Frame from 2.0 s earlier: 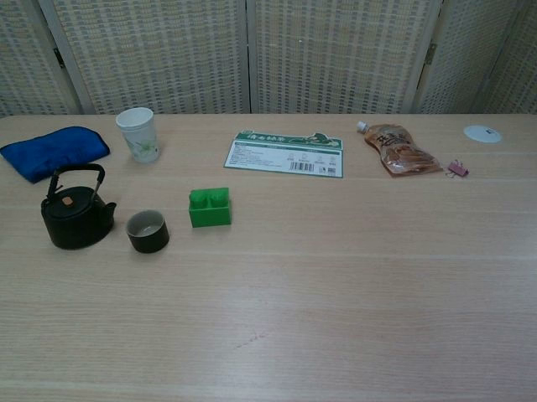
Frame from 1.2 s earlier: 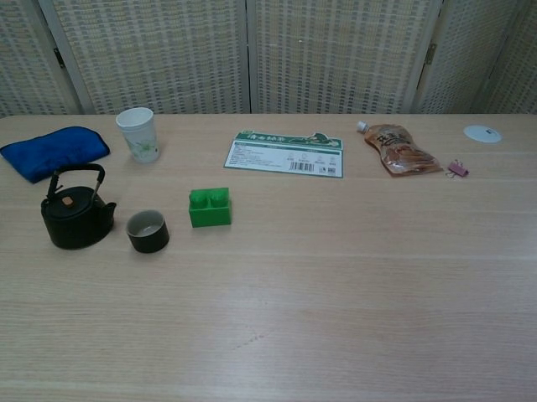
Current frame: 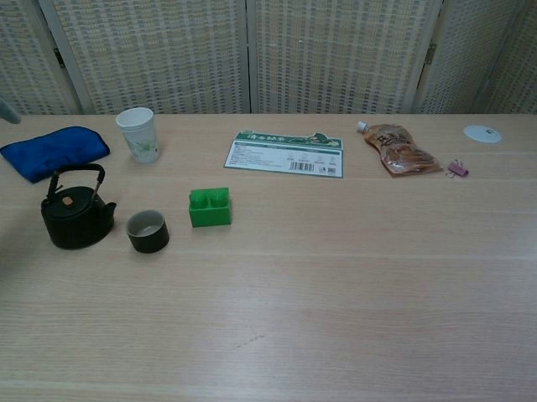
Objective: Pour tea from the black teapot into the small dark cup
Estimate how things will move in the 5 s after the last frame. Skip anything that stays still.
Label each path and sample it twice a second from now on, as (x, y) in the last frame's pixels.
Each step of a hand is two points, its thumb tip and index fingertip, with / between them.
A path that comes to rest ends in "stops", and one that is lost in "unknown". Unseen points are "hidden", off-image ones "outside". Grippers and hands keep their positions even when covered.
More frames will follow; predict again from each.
five-fingered robot hand: (0, 139)/(17, 120) (55, 131)/(52, 129) (79, 140)/(69, 150) (99, 150)/(83, 167) (107, 156)/(85, 178) (102, 150)/(79, 176) (85, 137)/(68, 163) (64, 158)/(55, 165) (44, 203)/(78, 154) (41, 230)/(88, 168) (42, 227)/(85, 167)

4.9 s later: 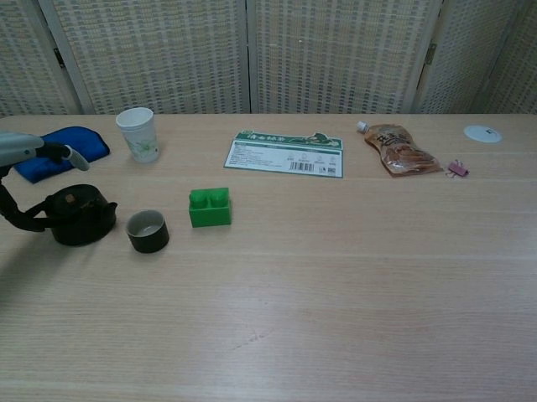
black teapot: (76, 215) (81, 208) stops
five-fingered robot hand: (43, 229)/(86, 168) (39, 220)/(79, 163) (25, 224)/(69, 166) (22, 230)/(64, 180) (31, 236)/(66, 192) (39, 242)/(70, 201) (40, 241)/(69, 203) (36, 240)/(65, 202) (35, 248)/(62, 210) (35, 256)/(60, 221) (34, 265)/(55, 232)

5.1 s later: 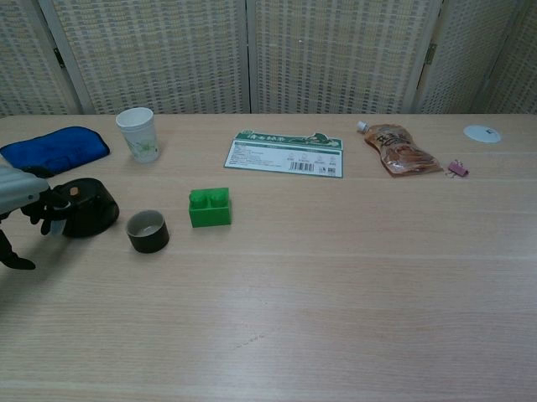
black teapot: (80, 208) (78, 211) (74, 214) (66, 216) (46, 191) (38, 179) (40, 174) (55, 177) (70, 183) (80, 188) (94, 192)
five-fingered robot hand: (34, 267)/(55, 234) (40, 270)/(39, 240) (65, 250)/(24, 223) (84, 197)/(27, 188) (71, 135)/(11, 155) (62, 125)/(4, 139) (64, 128)/(7, 132) (80, 134)/(20, 135) (98, 144)/(38, 140) (113, 153)/(55, 147) (132, 160)/(72, 153)

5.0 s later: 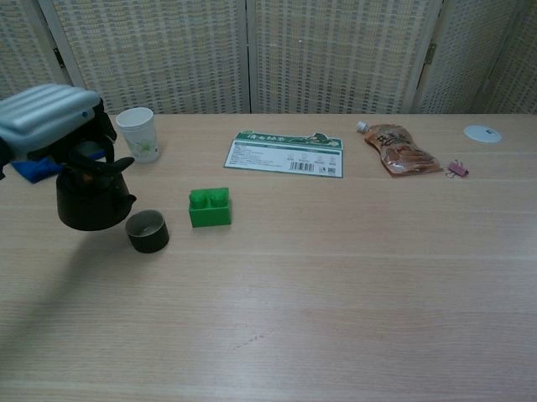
black teapot: (94, 192) (94, 189) (97, 187) (100, 185) (102, 182) (102, 182) (102, 179) (96, 177) (93, 175) (94, 175) (98, 178)
five-fingered robot hand: (132, 160)/(72, 153) (137, 160)/(79, 152) (136, 163)/(83, 154) (139, 164)/(87, 157) (143, 165)/(91, 159) (145, 170)/(94, 163) (145, 169)/(94, 162) (140, 167)/(89, 161) stops

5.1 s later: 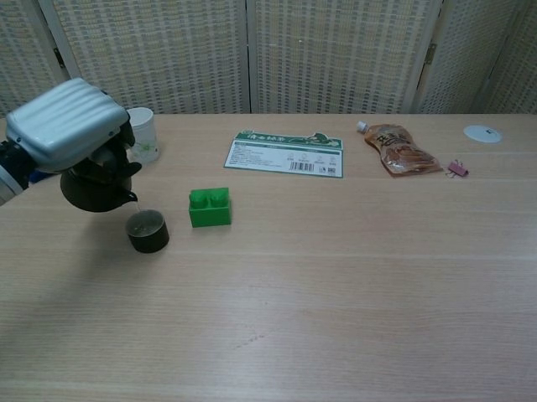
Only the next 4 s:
black teapot: (98, 178) (107, 174) (86, 174) (69, 182) (63, 198) (63, 209) (60, 214) (58, 219) (58, 219)
five-fingered robot hand: (140, 166)/(88, 158) (138, 143)/(85, 138) (108, 118)/(56, 127) (90, 120)/(38, 135) (89, 144)/(36, 156) (92, 163)/(38, 174) (92, 168)/(50, 188) (84, 153)/(75, 176) (43, 151)/(38, 159)

